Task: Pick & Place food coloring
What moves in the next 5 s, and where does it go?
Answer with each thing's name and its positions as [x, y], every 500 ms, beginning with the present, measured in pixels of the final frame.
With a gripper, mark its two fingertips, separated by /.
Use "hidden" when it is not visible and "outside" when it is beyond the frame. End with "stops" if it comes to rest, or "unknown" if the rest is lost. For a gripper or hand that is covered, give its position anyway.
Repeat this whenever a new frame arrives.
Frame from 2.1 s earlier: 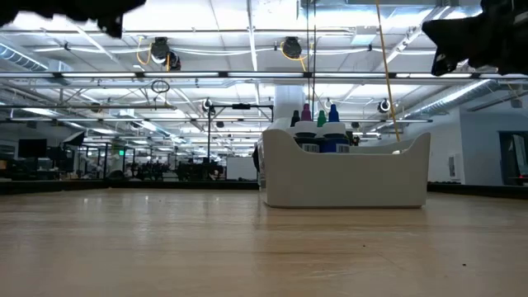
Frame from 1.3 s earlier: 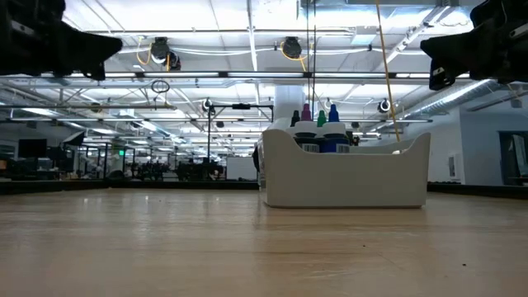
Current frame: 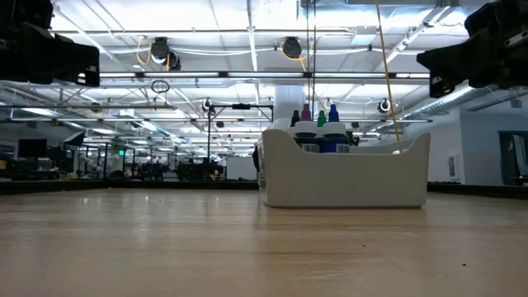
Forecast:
robot's left gripper: [97, 56]/[97, 56] [98, 57]/[97, 57] [100, 48]/[98, 46] stops

